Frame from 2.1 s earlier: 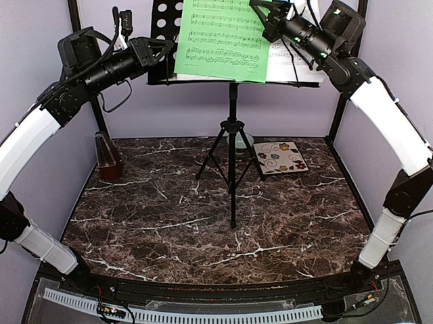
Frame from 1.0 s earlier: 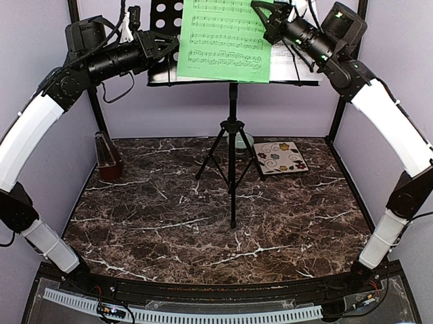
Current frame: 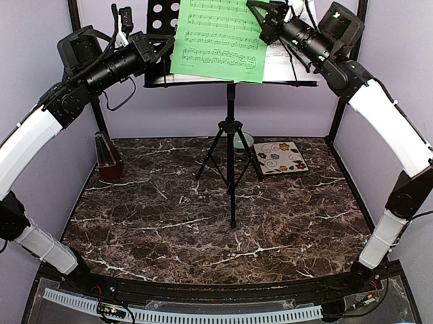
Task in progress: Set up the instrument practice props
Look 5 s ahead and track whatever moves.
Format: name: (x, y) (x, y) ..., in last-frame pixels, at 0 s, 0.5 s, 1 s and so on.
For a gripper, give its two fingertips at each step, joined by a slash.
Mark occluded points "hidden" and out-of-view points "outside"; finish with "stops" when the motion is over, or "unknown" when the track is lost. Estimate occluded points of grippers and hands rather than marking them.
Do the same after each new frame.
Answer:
green sheet music: (221, 35) (206, 38) (198, 38) (195, 38) (190, 38) (189, 40) (188, 41) (188, 41) (189, 42) (189, 42) (190, 39)
robot's left gripper: (173, 40)/(174, 40) (176, 39)/(177, 39) (177, 39)/(177, 39) (178, 39)/(178, 38) (178, 39)/(178, 38) (178, 39)/(178, 38) (176, 40)/(179, 38) (173, 44)/(181, 38) (156, 36)/(166, 27) (171, 16)/(180, 11) outside
robot's right gripper: (248, 3)/(248, 3) (230, 2)/(230, 1) (223, 3)/(223, 3) (217, 5)/(217, 5) (215, 2)/(215, 2) (207, 7)/outside (203, 9)/outside (204, 8)/outside (202, 11)/outside (205, 12)/outside (222, 13)/outside

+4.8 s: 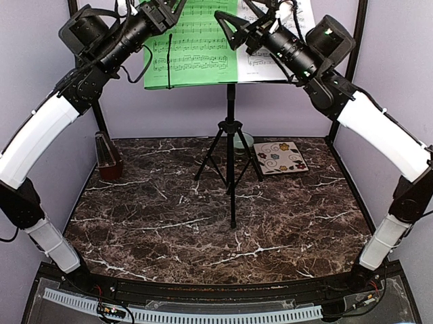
dark red metronome: (108, 158) (108, 158) (108, 158) (108, 158) (108, 158) (108, 158) (108, 158) (108, 158) (121, 160) (140, 174) (168, 198)
robot's left gripper: outside outside outside (93, 3)/outside (83, 104)/(104, 91) (80, 136)/(101, 127) (88, 143)/(107, 138) (97, 145)/(109, 142) (108, 146)/(120, 144) (123, 157)/(134, 157) (152, 178)/(164, 181)
robot's right gripper: (215, 14)/outside (229, 12)/outside (228, 15)/outside (223, 26)/(247, 2) (202, 90)/(217, 53) (206, 182)/(214, 150) (217, 188)/(228, 159) (218, 185)/(233, 157) (221, 173)/(243, 155) (236, 162)/(254, 148) (232, 167)/(250, 154)

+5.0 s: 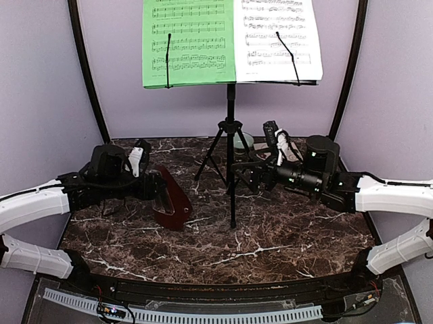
dark red metronome: (170, 200) (185, 204) (191, 206) (193, 206) (199, 209) (202, 210) (202, 211) (202, 211) (204, 211) (210, 212) (208, 212)
robot's left gripper: (154, 180)/(166, 183) (173, 183)/(188, 185) (169, 170)/(192, 170) (150, 203)/(159, 201) (176, 219)/(182, 220) (178, 222)/(184, 225) (167, 212)/(174, 216) (161, 207)/(169, 212) (162, 211)/(170, 217) (173, 224)/(179, 233) (175, 226)/(184, 242)
robot's right gripper: (232, 168)/(250, 154) (232, 169)/(249, 156) (231, 169)/(249, 156) (228, 172)/(245, 160) (220, 174)/(238, 163) (210, 172)/(229, 161) (191, 182)/(219, 174) (188, 191)/(215, 188) (191, 193)/(209, 190) (200, 194)/(217, 190) (201, 194)/(216, 191)

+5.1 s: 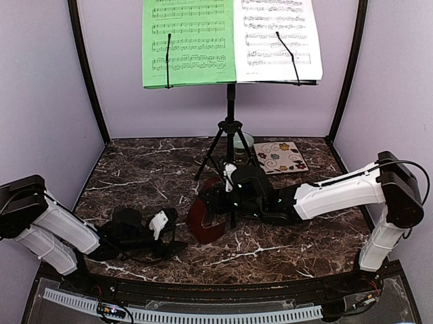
dark red metronome: (208, 213) (206, 213) (206, 213) (206, 213) (204, 216) (202, 221) (201, 222) (199, 222) (195, 222) stops
robot's left gripper: (177, 227)/(187, 245) (186, 224)/(198, 245) (188, 225)/(198, 243) (188, 226)/(197, 241) (186, 224)/(197, 241) (171, 217)/(187, 237) (177, 228)/(194, 249) (170, 219)/(189, 235) (164, 214)/(181, 222) (167, 196)/(185, 202) (156, 193)/(174, 202)
robot's right gripper: (200, 194)/(216, 191) (197, 195)/(214, 193) (198, 195)/(216, 193) (198, 195)/(216, 193) (198, 196)/(215, 193) (180, 195)/(207, 191) (215, 214)/(231, 207) (207, 238)/(218, 227) (200, 244)/(209, 233) (197, 244)/(208, 232) (215, 226)/(229, 218)

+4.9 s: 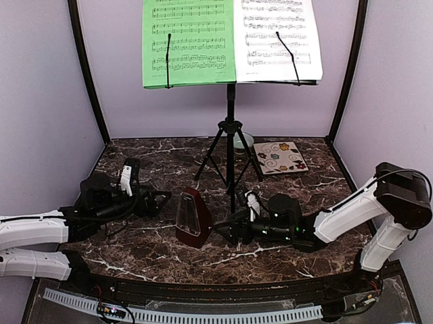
dark red metronome: (194, 219) (194, 219) (194, 219) (192, 217) hidden hidden (194, 200) (193, 199) (191, 198) (188, 194) (183, 193)
robot's left gripper: (154, 189)/(171, 195) (170, 215)/(191, 229) (181, 207)/(207, 218) (184, 202)/(205, 212) (182, 178)/(205, 190) (177, 179)/(200, 193) (184, 178)/(207, 193) (185, 180)/(208, 197) (182, 179)/(204, 197) (180, 175)/(205, 192) (171, 180)/(194, 189)
robot's right gripper: (215, 228)/(228, 218) (214, 227)/(228, 219) (214, 226)/(228, 218) (215, 225)/(230, 217) (207, 220)/(219, 211) (204, 215)/(213, 207) (201, 213)/(208, 206) (205, 209)/(205, 209) (207, 204)/(207, 204) (209, 199)/(209, 199) (221, 200)/(235, 196)

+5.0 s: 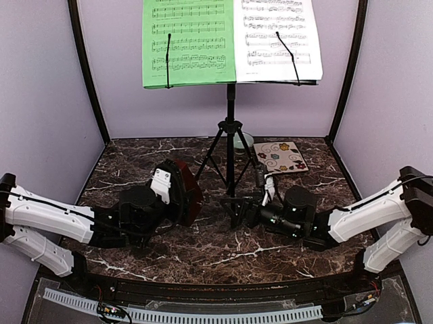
dark red metronome: (183, 194) (191, 208) (199, 214) (201, 217) stops
robot's left gripper: (171, 180)/(193, 189) (181, 196)/(202, 204) (191, 201)/(210, 211) (187, 199)/(210, 215) (177, 196)/(198, 212) (182, 188)/(200, 203) (186, 188)/(202, 201) (188, 191)/(199, 200) (189, 193)/(199, 203) (183, 195)/(193, 206) (183, 195)/(193, 206)
robot's right gripper: (222, 200)/(238, 195) (243, 192)/(269, 181) (241, 185)/(267, 171) (229, 182)/(254, 166) (209, 183)/(227, 171) (198, 185)/(212, 181) (196, 188)/(209, 185) (197, 188)/(209, 184) (197, 190)/(209, 185) (192, 193)/(203, 186) (192, 193)/(203, 186)

